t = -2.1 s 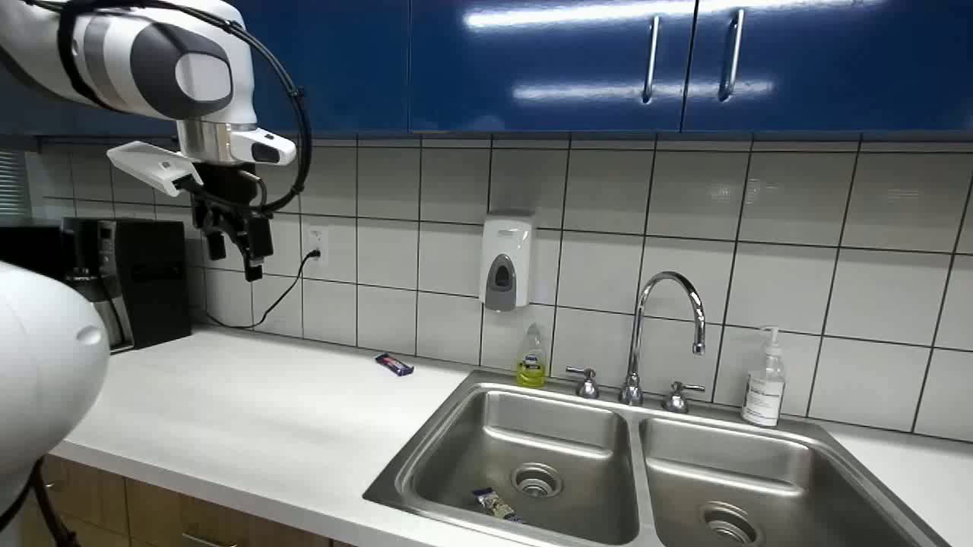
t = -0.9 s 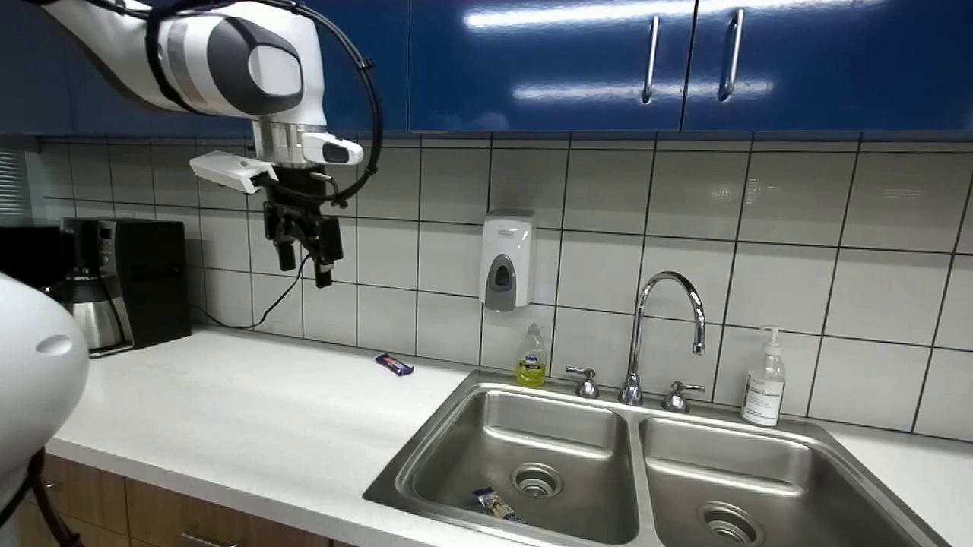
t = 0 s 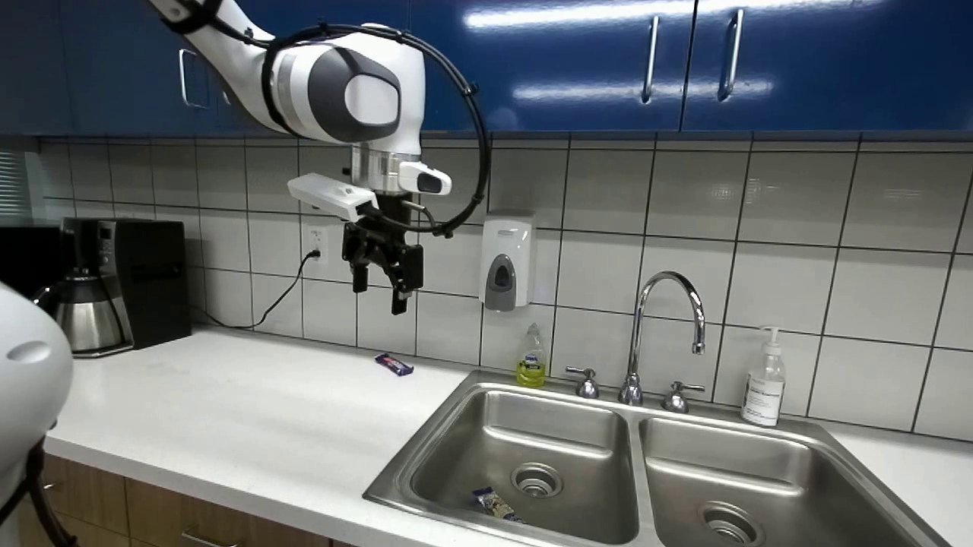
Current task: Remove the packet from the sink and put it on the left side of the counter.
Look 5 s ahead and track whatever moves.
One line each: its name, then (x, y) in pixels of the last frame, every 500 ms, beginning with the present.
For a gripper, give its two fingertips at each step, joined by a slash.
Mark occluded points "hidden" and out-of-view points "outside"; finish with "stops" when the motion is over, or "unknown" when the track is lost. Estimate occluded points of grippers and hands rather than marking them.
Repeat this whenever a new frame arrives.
gripper: (400, 312)/(361, 293) (431, 327)/(390, 310) (460, 336)/(419, 319) (475, 370)/(436, 350) (495, 399)/(456, 378) (520, 430)/(480, 406) (527, 453)/(489, 429) (529, 478)/(492, 453) (533, 494)/(496, 469) stops

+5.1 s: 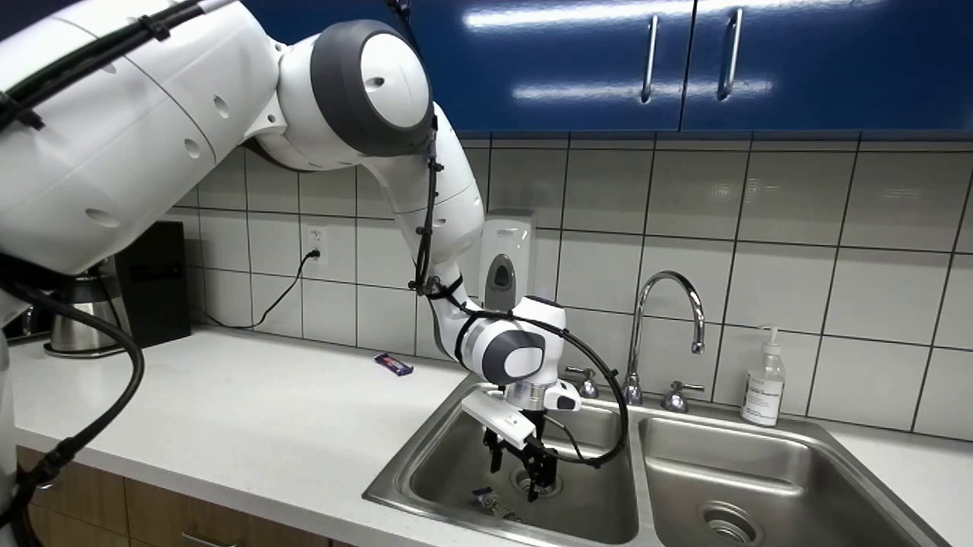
gripper: (533, 499)/(496, 474) (531, 500)/(497, 474) (517, 508)/(494, 476) (505, 510)/(494, 475) (495, 505)/(502, 471) (496, 516)/(512, 485) (492, 528)/(513, 498) (492, 532)/(515, 503) (495, 536)/(514, 512) (501, 527)/(509, 517) (502, 525)/(509, 515)

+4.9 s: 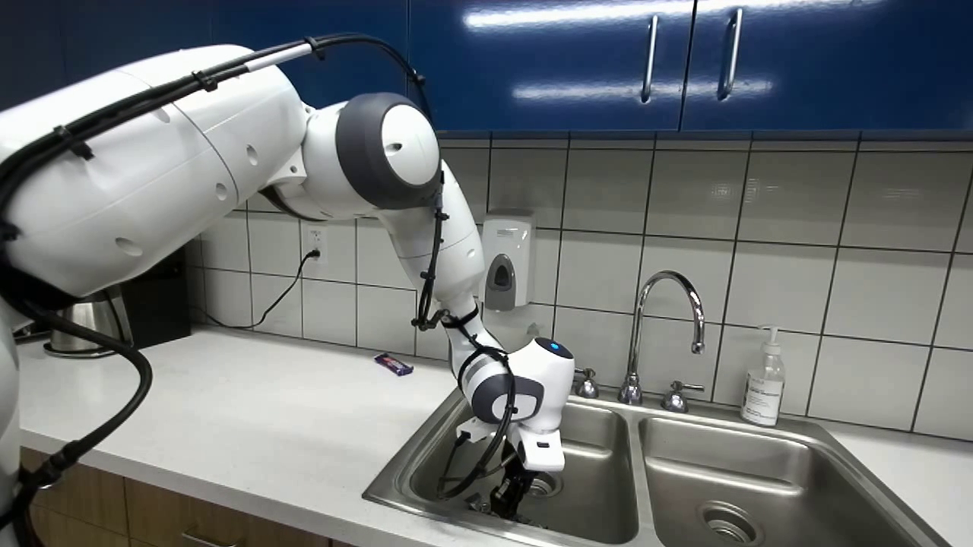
dark snack bar packet: (502, 515) (510, 486) (514, 441) (480, 432) (442, 425) (401, 423) (356, 440) (335, 449) stops
gripper: (501, 527)/(509, 517) (507, 495)/(513, 486) (514, 451)/(518, 441) (505, 429)/(504, 418) (465, 424)/(459, 415) (408, 429)/(398, 423) (366, 438)/(352, 435) (350, 443)/(334, 442) (352, 449)/(332, 448) (369, 442)/(323, 440) (374, 419)/(326, 416)

